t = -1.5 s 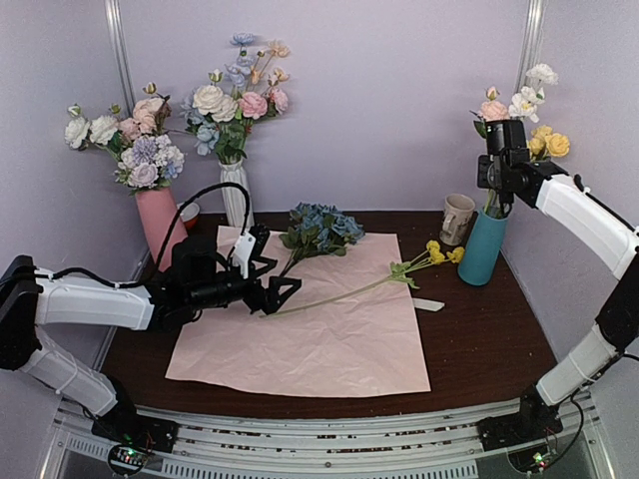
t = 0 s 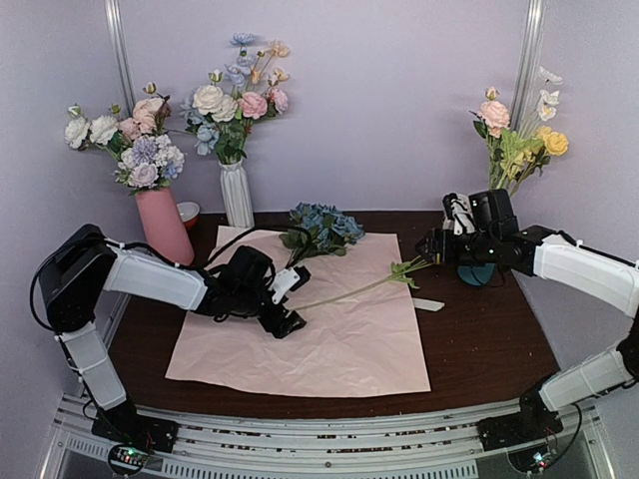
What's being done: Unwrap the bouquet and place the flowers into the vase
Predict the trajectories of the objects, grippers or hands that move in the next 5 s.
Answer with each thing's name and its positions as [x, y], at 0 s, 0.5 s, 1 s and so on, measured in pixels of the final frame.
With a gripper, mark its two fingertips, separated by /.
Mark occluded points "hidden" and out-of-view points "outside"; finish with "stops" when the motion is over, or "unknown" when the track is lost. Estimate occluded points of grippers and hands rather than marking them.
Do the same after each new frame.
yellow poppy stem: [391, 276] [391, 276] [391, 276] [383, 268] [375, 250] [381, 231] [384, 210] [394, 160] [438, 111] [505, 86] [515, 95]
robot's left gripper: [286, 301]/[304, 325] [291, 302]/[306, 324] [288, 297]/[301, 315] [301, 308]/[303, 310] [303, 307]/[303, 308] [311, 289]/[311, 290] [317, 284]/[318, 284] [308, 274]/[318, 286] [277, 259]/[300, 281] [264, 256]/[291, 280] [269, 261]/[295, 284]
robot's right gripper: [416, 248]/[442, 250] [414, 250]/[439, 253] [412, 255]/[437, 258] [412, 255]/[437, 258] [402, 251]/[423, 258] [377, 244]/[387, 261] [354, 224]/[354, 225] [344, 209]/[345, 210] [404, 145]/[405, 145] [500, 126]/[501, 127] [513, 115]/[514, 115]

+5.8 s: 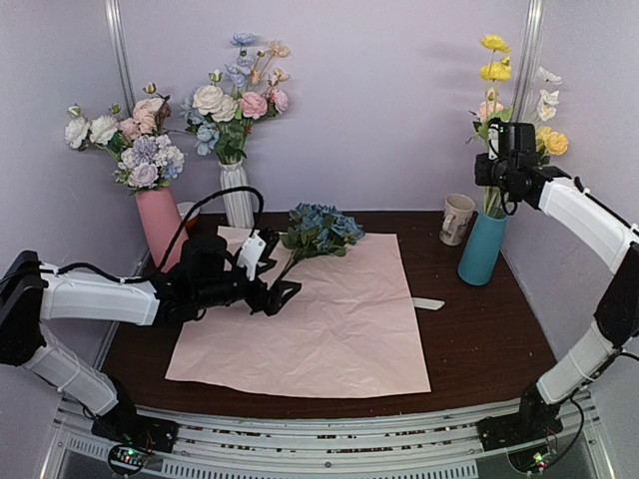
blue flower bunch: [318, 235] [318, 235] [318, 235] [318, 235] [318, 235] [319, 235] [324, 229] [347, 192] [375, 190] [371, 192] [368, 193]
robot's left gripper: [275, 264]/[300, 287] [280, 256]/[305, 278] [280, 259]/[306, 277] [264, 258]/[284, 270] [269, 282]/[282, 289] [275, 284]/[280, 287] [276, 282]/[277, 283] [302, 257]/[303, 258] [324, 262]/[326, 263] [331, 272]/[332, 274] [332, 277]/[333, 278]
robot's right gripper: [485, 166]/[493, 166] [470, 185]/[494, 185] [472, 174]/[504, 180] [465, 198]/[497, 206] [435, 230]/[463, 236] [430, 232]/[458, 237] [426, 236]/[453, 242] [383, 235]/[404, 245] [370, 217]/[389, 233] [362, 196]/[374, 208] [363, 203]/[366, 206]

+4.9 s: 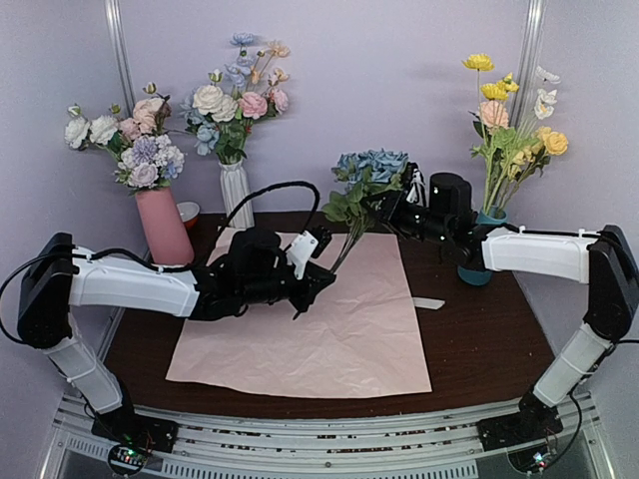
blue flower bunch: [366, 195] [373, 188] [428, 146] [514, 106] [548, 101] [544, 111] [534, 135] [524, 161] [516, 175] [513, 178] [515, 181]
robot's left gripper: [332, 277]/[334, 278] [333, 275]/[340, 284] [322, 273]/[341, 294] [311, 267]/[339, 297] [310, 264]/[338, 295] [309, 266]/[337, 297] [309, 266]/[337, 297] [308, 268]/[336, 298] [306, 270]/[334, 300] [301, 270]/[330, 298] [271, 255]/[303, 278]
robot's right gripper: [363, 201]/[368, 207] [364, 205]/[365, 205] [429, 161]/[430, 161] [512, 128]/[514, 128] [553, 106]/[555, 106] [551, 113]/[552, 114] [535, 140]/[538, 141] [510, 161]/[538, 172] [495, 179]/[534, 193] [487, 197]/[525, 210] [463, 224]/[495, 231]

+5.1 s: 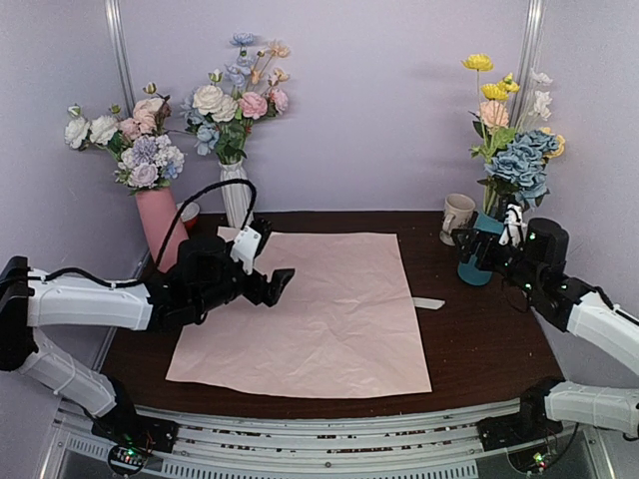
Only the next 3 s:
robot's left gripper: [259, 250]/[292, 271] [170, 250]/[208, 257] [144, 262]/[181, 268] [141, 266]/[176, 271] [144, 255]/[179, 259] stops
robot's right gripper: [453, 232]/[483, 237] [437, 246]/[470, 245] [471, 253]/[506, 254] [477, 267]/[510, 270] stops

